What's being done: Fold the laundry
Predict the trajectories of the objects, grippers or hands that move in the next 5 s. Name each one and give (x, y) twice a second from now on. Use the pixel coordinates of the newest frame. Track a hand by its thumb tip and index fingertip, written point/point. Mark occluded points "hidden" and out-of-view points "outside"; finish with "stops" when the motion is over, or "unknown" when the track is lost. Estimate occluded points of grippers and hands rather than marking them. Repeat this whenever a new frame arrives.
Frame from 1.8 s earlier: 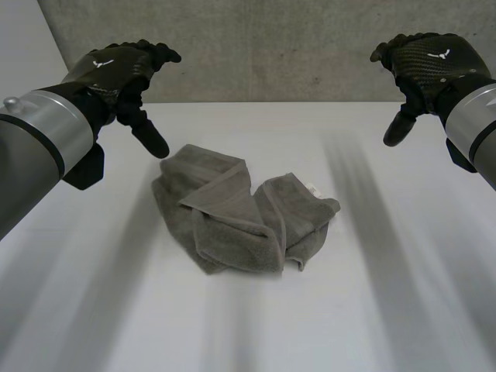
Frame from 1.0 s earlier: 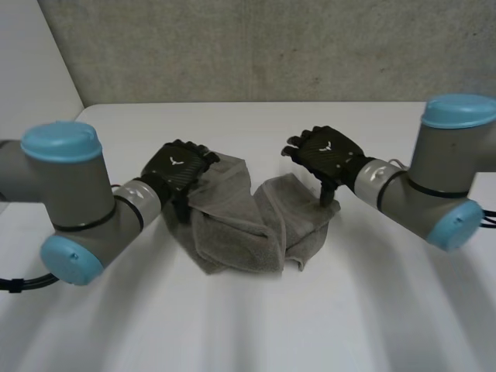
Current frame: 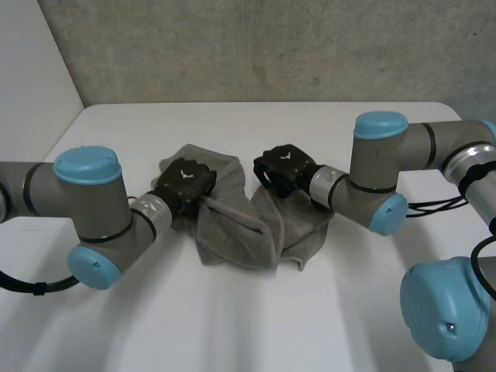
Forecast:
gray towel: (242, 211) (229, 205) (211, 237) (209, 237) (210, 234) (215, 230) (218, 229) (216, 230) (216, 231) (208, 227) (200, 221)
left robot hand: (197, 207)/(207, 195) (157, 144)/(166, 136) (109, 296)/(154, 222) (125, 294)/(165, 227) (138, 280)/(170, 221) (153, 272)/(181, 219) (169, 279)/(196, 232) (177, 277)/(196, 247) (174, 263)/(186, 247) (125, 186)/(134, 176) (100, 151)/(108, 144)
right robot hand: (274, 191)/(267, 186) (337, 113)/(332, 108) (325, 197)/(284, 148) (283, 197)/(260, 175) (265, 183)/(255, 177) (318, 190)/(310, 186) (366, 222)/(353, 210) (371, 248)/(343, 210) (371, 261)/(332, 204) (339, 249)/(309, 190) (315, 215)/(308, 202)

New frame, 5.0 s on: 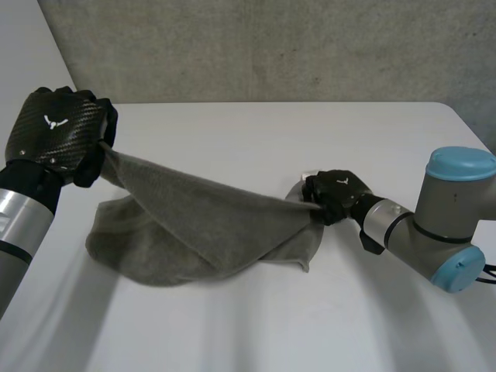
gray towel: (200, 221) (281, 121) (277, 175) (258, 73) (269, 161) (269, 186) (269, 179) (269, 171) (279, 177) (274, 113) (265, 101)
left robot hand: (100, 151)/(108, 144) (64, 34)/(72, 22) (101, 124)/(111, 116) (87, 27)/(95, 21) (120, 151)/(129, 145) (100, 168)/(109, 163) (89, 160)/(99, 155) (85, 155)/(95, 150) (81, 147)/(91, 142) outside outside
right robot hand: (315, 215)/(308, 202) (459, 39)/(464, 17) (419, 146)/(409, 128) (393, 78)/(383, 57) (367, 211)/(353, 196) (384, 244)/(368, 210) (406, 219)/(393, 190) (426, 189)/(418, 172) (462, 153)/(456, 141) outside outside

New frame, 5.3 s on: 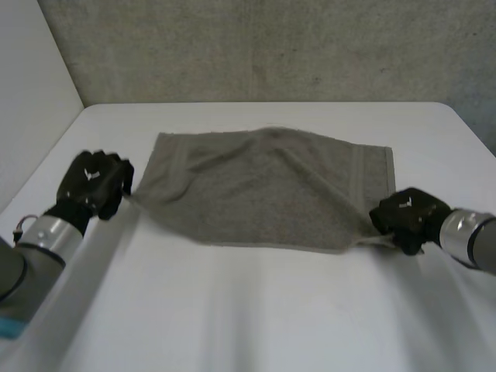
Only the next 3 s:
gray towel: (270, 188) (277, 194) (298, 229) (298, 221) (299, 212) (299, 207) (299, 207)
left robot hand: (119, 198)/(127, 193) (92, 223)/(102, 220) (109, 239)/(119, 236) (124, 219)/(139, 193) (138, 198)/(159, 150) (147, 196)/(168, 131) (146, 222)/(160, 147)
right robot hand: (394, 240)/(384, 232) (467, 234)/(452, 224) (482, 236)/(468, 228) (468, 216)/(451, 188) (454, 196)/(434, 149) (447, 200)/(428, 154) (452, 241)/(439, 227)

